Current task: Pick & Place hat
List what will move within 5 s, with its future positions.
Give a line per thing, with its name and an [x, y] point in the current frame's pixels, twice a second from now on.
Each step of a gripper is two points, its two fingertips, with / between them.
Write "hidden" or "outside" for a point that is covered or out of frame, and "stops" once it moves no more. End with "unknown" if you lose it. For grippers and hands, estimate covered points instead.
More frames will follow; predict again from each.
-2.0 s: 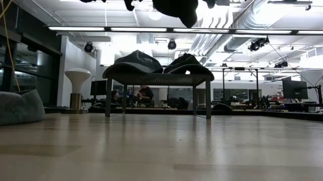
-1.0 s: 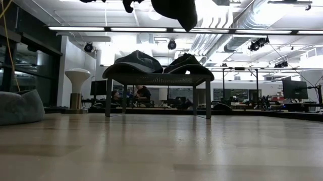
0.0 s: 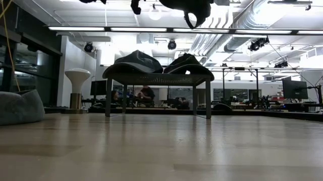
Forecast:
black baseball cap: [185, 4] [186, 4] [186, 4] [186, 4] [187, 4] [188, 3] [192, 2] [197, 1] [202, 0] hidden hidden
robot's right gripper: [187, 9]/[188, 1] [191, 12]/[196, 10] [191, 11]/[195, 14] [195, 6]/[196, 13] [202, 7]/[203, 15] [197, 5]/[196, 14] outside/[193, 7] [206, 2]/[205, 10] outside/[197, 3] outside outside

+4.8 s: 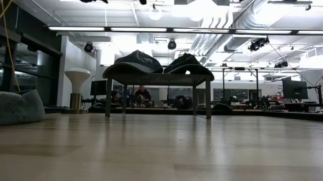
black baseball cap: hidden hidden hidden hidden [203, 0] [199, 1] [195, 1] [192, 1] [188, 1] stops
robot's right gripper: outside outside outside outside outside outside outside outside outside outside outside/[190, 3]

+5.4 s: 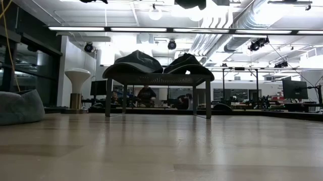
black baseball cap: [190, 0] [189, 0] [192, 0] [193, 0] [189, 0] [189, 12] [189, 25] [190, 34] [188, 43] [187, 50] [188, 52]
robot's right gripper: outside outside outside outside outside outside [188, 10]/[188, 10] [187, 21]/[187, 21] [185, 27]/[185, 27] [183, 35]/[183, 35] [184, 40]/[184, 40]

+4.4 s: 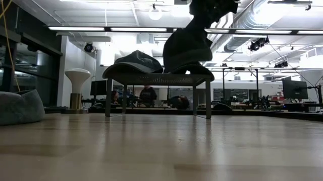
robot's left gripper: outside outside outside outside outside outside outside [107, 15]/[109, 9] [82, 25]/[85, 18] [54, 47]/[63, 42] [11, 76]/[26, 74]
robot's right gripper: [184, 33]/[184, 33] [184, 39]/[184, 39] [185, 42]/[185, 43] [185, 40]/[186, 44] [183, 39]/[184, 43] [183, 31]/[184, 35] [189, 4]/[190, 10] outside outside outside outside

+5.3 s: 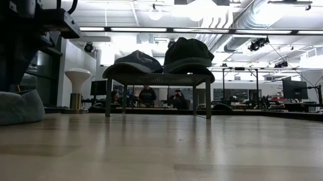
light grey baseball cap: [18, 108] [18, 108] [18, 108] [25, 104] [75, 69] [125, 33] [168, 3] hidden hidden hidden hidden
robot's left gripper: outside/[13, 81] outside/[14, 86] outside/[10, 94] outside [18, 84]/[19, 84] outside outside outside outside stops

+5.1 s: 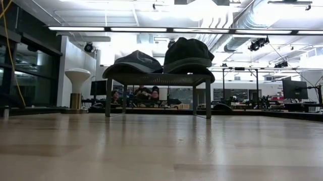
light grey baseball cap: hidden hidden hidden [205, 3] [179, 3] [169, 3] [172, 4] [174, 7] [174, 12] [176, 14] [178, 15]

